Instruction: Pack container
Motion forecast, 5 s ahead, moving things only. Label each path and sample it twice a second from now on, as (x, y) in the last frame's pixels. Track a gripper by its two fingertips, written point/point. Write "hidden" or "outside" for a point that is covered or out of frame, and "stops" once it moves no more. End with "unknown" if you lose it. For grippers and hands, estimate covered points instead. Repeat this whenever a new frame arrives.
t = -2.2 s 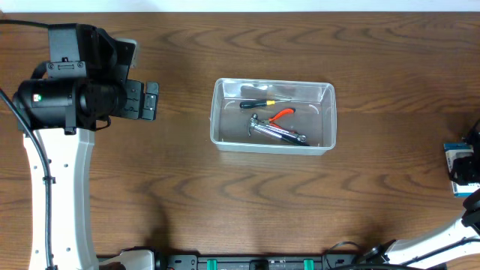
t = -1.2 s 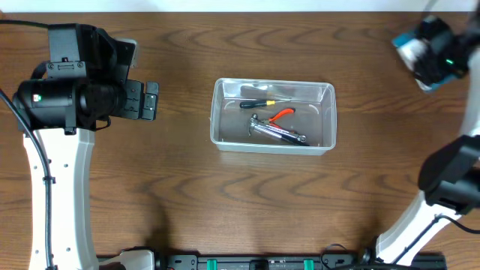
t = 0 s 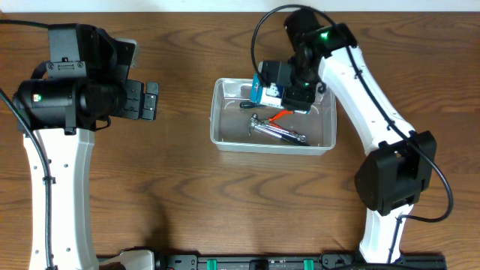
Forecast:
blue and white small box: (281, 96) (280, 112) (280, 126) stops
robot's right gripper: (288, 110)/(291, 85) (287, 127)/(290, 104) (287, 139)/(290, 115) (284, 137)/(289, 105) (296, 66)/(319, 27) (390, 61)/(446, 34) (437, 113)/outside (414, 146)/(477, 148) (411, 141)/(472, 143) (411, 139)/(472, 142) (389, 127)/(442, 127)

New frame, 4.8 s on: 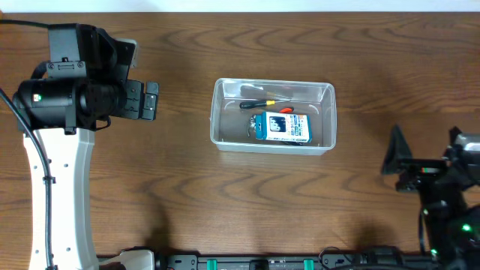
robot's right gripper: (394, 124)/(449, 126) (381, 140)/(432, 140) (373, 139)/(422, 138) (354, 144)/(402, 138) (349, 149)/(394, 142) (351, 151)/(392, 149) (355, 150)/(397, 150) stops

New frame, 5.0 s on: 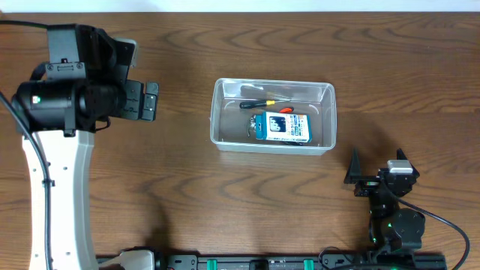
robot's left gripper: (116, 80)/(161, 92) (80, 109)/(141, 124) (83, 129)/(148, 151) (115, 118)/(171, 140) (123, 136)/(171, 145) (116, 147)/(161, 147) (121, 152)/(162, 150) stops

